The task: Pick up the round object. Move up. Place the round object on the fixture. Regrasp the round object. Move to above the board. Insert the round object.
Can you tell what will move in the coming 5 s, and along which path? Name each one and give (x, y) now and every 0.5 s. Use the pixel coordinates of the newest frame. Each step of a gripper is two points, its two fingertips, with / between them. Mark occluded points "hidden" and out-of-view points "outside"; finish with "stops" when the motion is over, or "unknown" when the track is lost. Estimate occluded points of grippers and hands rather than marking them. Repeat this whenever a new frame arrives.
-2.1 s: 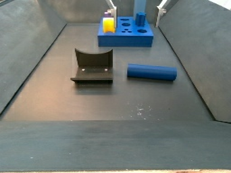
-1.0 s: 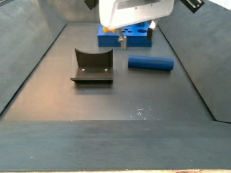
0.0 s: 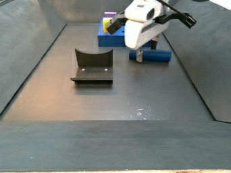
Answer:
blue cylinder: (150, 55) (150, 56) (151, 57) (152, 57) (154, 52) (155, 44) (157, 35) (160, 20) (157, 13) (152, 8) (144, 9)
gripper: (140, 60)/(152, 50) (145, 64)/(155, 54) (149, 62)/(154, 57) (150, 62)/(155, 57) (150, 61)/(155, 56) (153, 51)/(158, 46) (155, 40)/(160, 36) (159, 25)/(164, 22) (160, 13)/(166, 10) (147, 12)/(157, 11) (133, 12)/(145, 12)

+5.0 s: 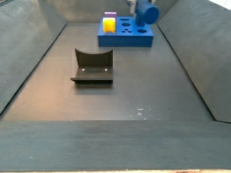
blue cylinder: (144, 9) (130, 10) (116, 13) (104, 14) (95, 17) (93, 32) (93, 51) (93, 53) stops
gripper: (133, 12)/(145, 12) (119, 13)/(132, 14) (106, 16)/(120, 17) (96, 16)/(110, 17) (86, 16)/(100, 16) (88, 37)/(100, 36) (88, 57)/(99, 56) (83, 59)/(104, 58) (77, 44)/(104, 43) (74, 27)/(104, 25) (72, 0)/outside

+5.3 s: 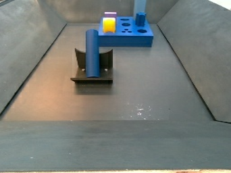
blue cylinder: (92, 53) (92, 53) (92, 53) (92, 53) (92, 53) (92, 53) (92, 53) (92, 53) (93, 53) (92, 47) (87, 31)
gripper: outside outside outside outside outside outside (76, 2)/outside (80, 26)/(107, 24) (81, 43)/(107, 41) (86, 36)/(98, 35) (80, 14)/(93, 14)

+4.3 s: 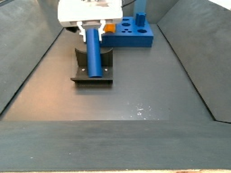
blue cylinder: (94, 53) (89, 37) (84, 21) (80, 5) hidden hidden hidden hidden hidden (125, 0) (126, 1)
gripper: (88, 42)/(99, 41) (82, 22)/(95, 21) outside outside outside outside outside outside outside outside outside

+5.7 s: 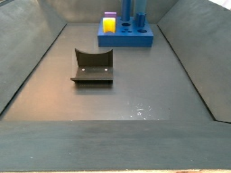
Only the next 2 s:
blue cylinder: (126, 3) (127, 7) (127, 8) (127, 9) (127, 13)
gripper: outside outside outside outside (123, 4)/(131, 3)

